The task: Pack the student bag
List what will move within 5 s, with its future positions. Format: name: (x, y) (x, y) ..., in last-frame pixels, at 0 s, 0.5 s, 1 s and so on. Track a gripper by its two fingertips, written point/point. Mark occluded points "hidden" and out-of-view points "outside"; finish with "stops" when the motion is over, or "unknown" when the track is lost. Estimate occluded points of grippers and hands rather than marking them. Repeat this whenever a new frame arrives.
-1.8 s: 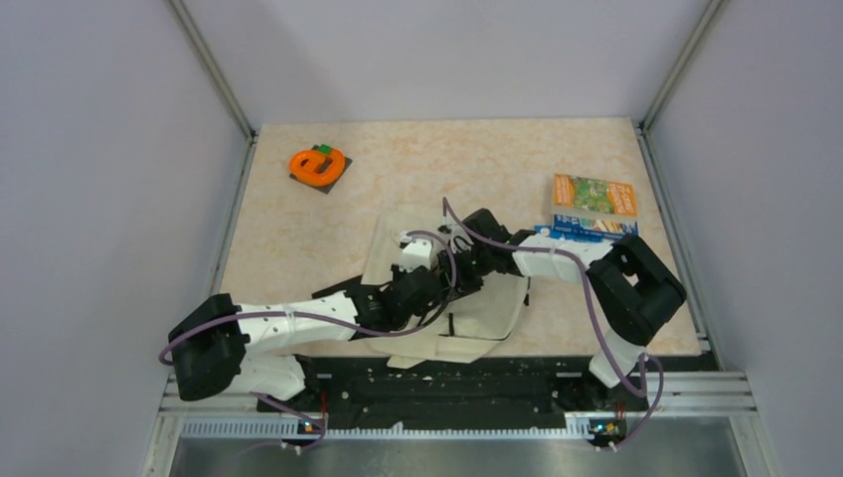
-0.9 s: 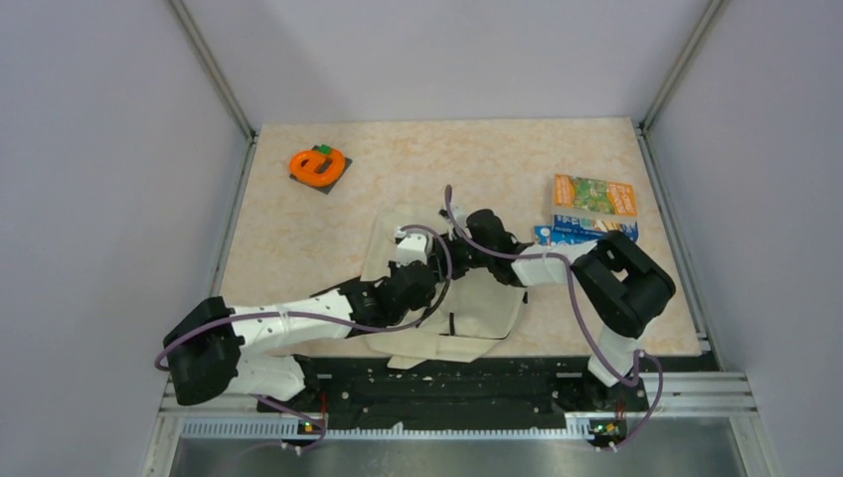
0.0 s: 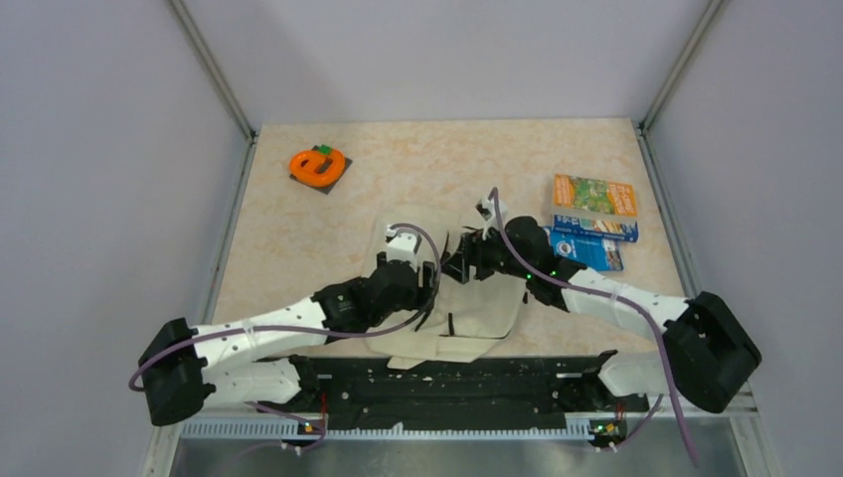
robot's left gripper: (408, 282)/(436, 288) (411, 314)/(430, 322) (405, 315)/(425, 322) (404, 320)/(424, 327) (414, 320)/(428, 327) (420, 316)/(420, 316) (421, 311)/(421, 311) (421, 311)/(421, 311) (428, 298)/(428, 298) (432, 289)/(432, 289) (437, 285)/(437, 285)
robot's right gripper: (440, 267)/(457, 259) (458, 272)/(465, 269) (437, 258)/(441, 257) (437, 260)/(442, 258) (452, 267)/(464, 263) (454, 291)/(469, 284) (436, 318)/(452, 304) (431, 310)/(434, 308) (436, 308)/(437, 308) (440, 309)/(440, 309) (445, 310)/(445, 310)

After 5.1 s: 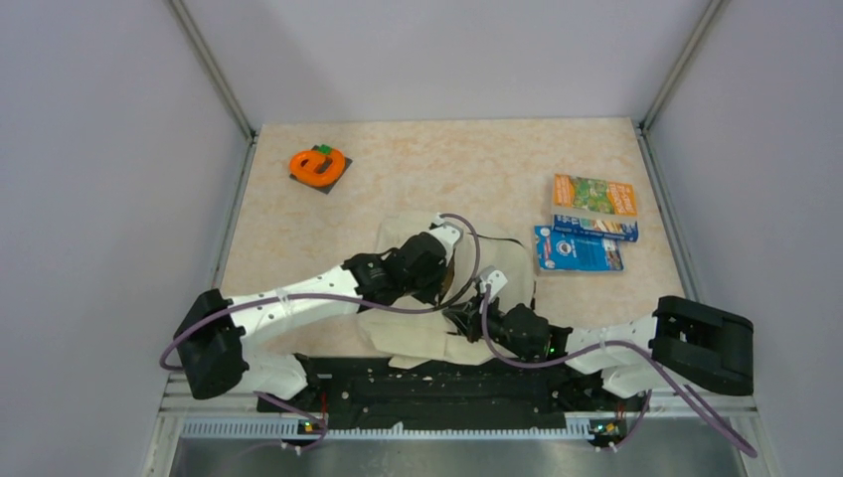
robot's left gripper: (438, 285)/(438, 285) (445, 285)/(445, 285) (449, 295)/(449, 295) (448, 293)/(448, 293) (449, 284)/(449, 284) (454, 285)/(454, 285) (446, 271)/(446, 271) (444, 270)/(444, 270) (433, 262)/(440, 266) (392, 252)/(419, 260) (385, 277)/(411, 283)
robot's right gripper: (445, 310)/(445, 310) (447, 312)/(457, 304) (444, 300)/(464, 290) (450, 297)/(451, 297) (451, 302)/(451, 301) (460, 307)/(462, 307) (478, 297)/(500, 292) (457, 306)/(479, 295) (447, 275)/(469, 258) (430, 266)/(444, 241) (425, 286)/(433, 268)

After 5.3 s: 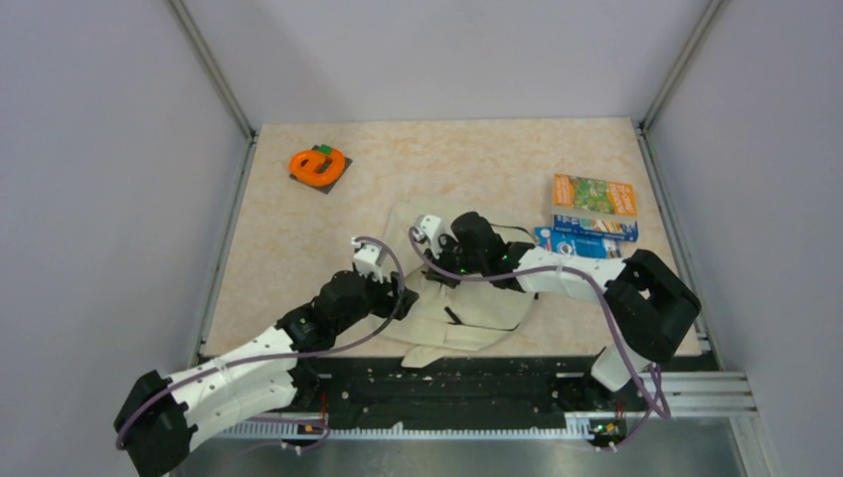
cream fabric backpack: (453, 278) (455, 276) (457, 274) (458, 273) (458, 273) (456, 273) (452, 274) (442, 278) (429, 284) (424, 288) (420, 283)
robot's left gripper: (394, 286)/(417, 294) (425, 289)/(447, 300) (438, 293)/(447, 296) (434, 305)/(442, 307) (433, 291)/(453, 298) (434, 261)/(460, 269) (453, 269)/(453, 269) (438, 279)/(439, 279) (417, 286)/(417, 286) (412, 291)/(412, 291) (406, 275)/(410, 276)
robot's right gripper: (426, 275)/(426, 275) (443, 262)/(443, 262) (452, 252)/(452, 252) (468, 228)/(468, 228) (463, 216)/(463, 216) (462, 219)/(462, 219) (465, 217)/(465, 217) (460, 210)/(460, 210) (441, 221)/(441, 221) (439, 220)/(452, 212) (462, 205)/(482, 196)

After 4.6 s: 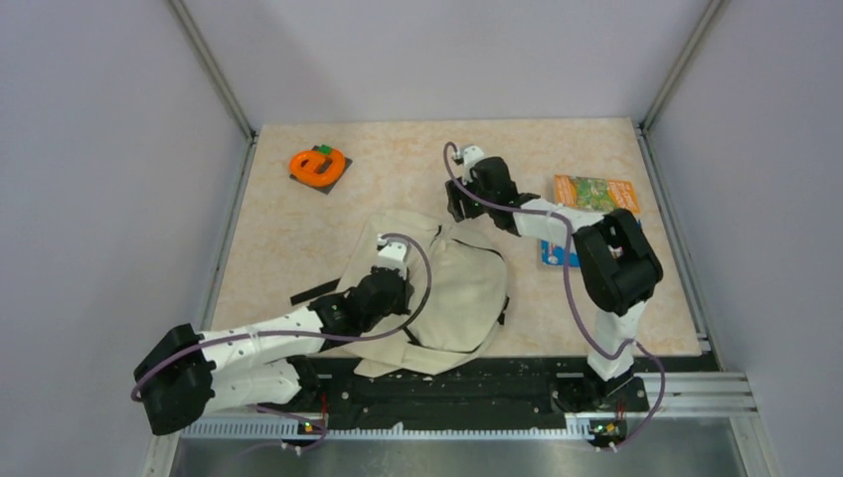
cream fabric backpack: (423, 289) (419, 281) (419, 279) (419, 278) (419, 278) (420, 278) (420, 274) (415, 260) (414, 249) stops
robot's left gripper: (410, 287)/(411, 287) (399, 268)/(418, 271) (348, 284)/(380, 278) (315, 308)/(345, 289) (325, 310)/(344, 295) (330, 309)/(340, 301) (332, 300)/(332, 300) (326, 265)/(326, 265) (324, 236)/(330, 232) (338, 283)/(357, 272) (370, 308)/(386, 294)
robot's right gripper: (448, 208)/(466, 200) (462, 223)/(481, 215) (414, 301)/(427, 289) (387, 321)/(397, 310) (398, 322)/(407, 313) (401, 324)/(404, 321) (406, 319)/(406, 319) (435, 316)/(435, 316) (448, 313)/(448, 313) (437, 312)/(437, 312) (433, 312)/(433, 312)

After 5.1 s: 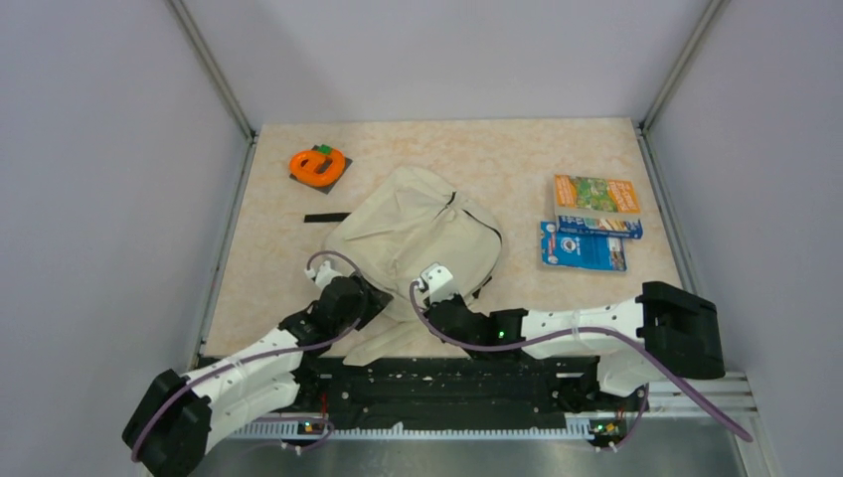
cream fabric backpack: (414, 246) (398, 246) (388, 246) (385, 246) (383, 245) (385, 248) (387, 253) (388, 266) (384, 277) stops
robot's left gripper: (377, 309)/(390, 296) (368, 292)/(368, 292) (336, 287)/(336, 287) (331, 273)/(354, 263) (418, 270)/(441, 282) (441, 270)/(459, 283) (450, 286)/(450, 286) (440, 298)/(441, 299) (414, 297)/(427, 305) (438, 276)/(459, 287) (449, 289)/(455, 292)
robot's right gripper: (434, 309)/(434, 309) (456, 292)/(456, 292) (477, 263)/(477, 263) (473, 259)/(473, 259) (472, 260)/(472, 260) (472, 258)/(472, 258) (485, 249)/(485, 249) (469, 239)/(469, 239) (468, 241)/(468, 241) (471, 250)/(473, 250) (466, 270)/(478, 268)

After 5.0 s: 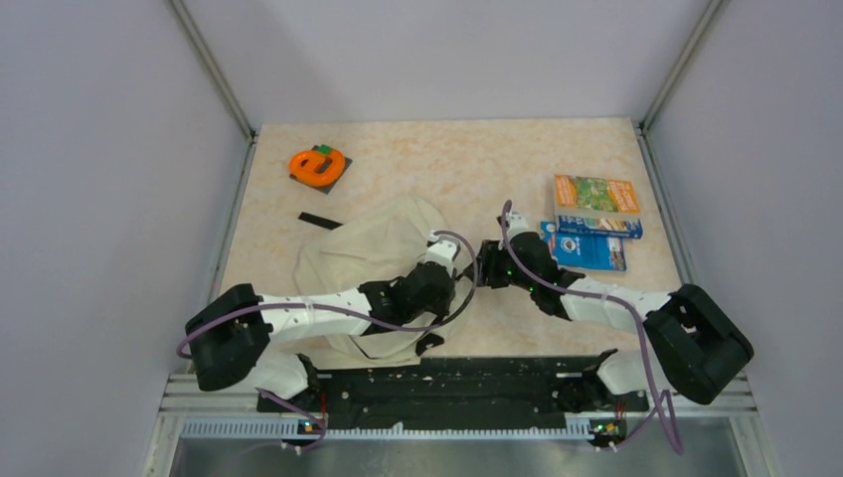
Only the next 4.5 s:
robot's left gripper: (448, 291)/(454, 294) (448, 299)/(451, 301) (449, 301)/(450, 301) (450, 301)/(451, 301) (449, 301)/(451, 302) (449, 300)/(451, 301) (441, 297)/(442, 298) (427, 290)/(437, 295) (427, 310)/(450, 327) (415, 323)/(434, 337)
robot's right gripper: (465, 271)/(477, 270) (451, 278)/(464, 276) (443, 275)/(457, 271) (442, 279)/(452, 273) (446, 281)/(446, 281) (459, 263)/(459, 263) (453, 246)/(453, 246) (445, 231)/(448, 230) (466, 228)/(489, 221) (484, 252)/(508, 245)

